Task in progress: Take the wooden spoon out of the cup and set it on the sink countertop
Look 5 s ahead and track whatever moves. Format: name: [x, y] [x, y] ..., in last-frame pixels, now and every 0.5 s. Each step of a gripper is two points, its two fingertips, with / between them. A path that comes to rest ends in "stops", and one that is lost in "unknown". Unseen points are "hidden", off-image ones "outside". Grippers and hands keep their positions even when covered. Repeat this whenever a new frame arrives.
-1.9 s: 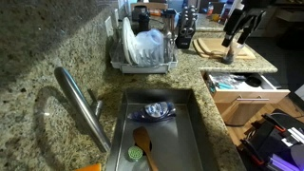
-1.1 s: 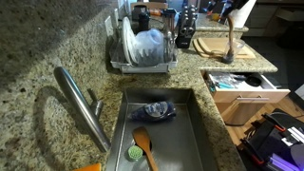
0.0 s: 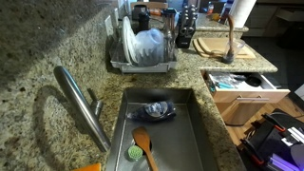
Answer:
wooden spoon: [231, 36] [231, 36] [231, 36] [231, 36] [231, 36] [231, 36] [231, 36] [231, 36] [231, 34] [228, 28] [224, 17]
clear plastic cup: [233, 51] [233, 51] [233, 51] [233, 51] [233, 51] [233, 51] [233, 51] [233, 51] [232, 52] [227, 53] [219, 55]
black robot gripper: outside [248, 3]/[250, 5] [244, 10]/[246, 16] [240, 15]/[243, 20] [238, 21]/[242, 27] [232, 21]/[236, 26] [226, 21]/[230, 24] [221, 20]/[225, 23] [229, 16]/[232, 19] [231, 13]/[234, 16] outside

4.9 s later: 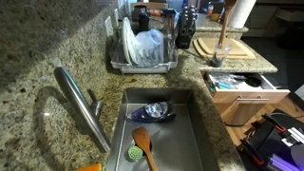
wooden spoon: [225, 19] [220, 5] [207, 9] [203, 22] [205, 42] [207, 53] [207, 52] [205, 51] [205, 62] [204, 65] [202, 67]
black robot gripper: outside outside outside [213, 5]/[215, 7] [214, 24]/[216, 26] [216, 34]/[218, 36] [214, 33]/[216, 35] [210, 34]/[212, 36] [210, 42]/[212, 44] [209, 45]/[211, 46] [203, 48]/[205, 49]

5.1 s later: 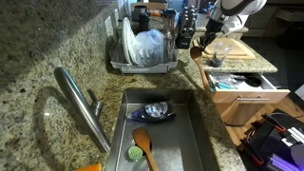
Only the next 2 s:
wooden spoon: [201, 68] [200, 68] [216, 82] [224, 87] [224, 87]
black robot gripper: [200, 49]/[202, 50] [199, 50]/[201, 52] [196, 56]/[198, 57] [195, 57]/[197, 58] [204, 60]/[206, 61]

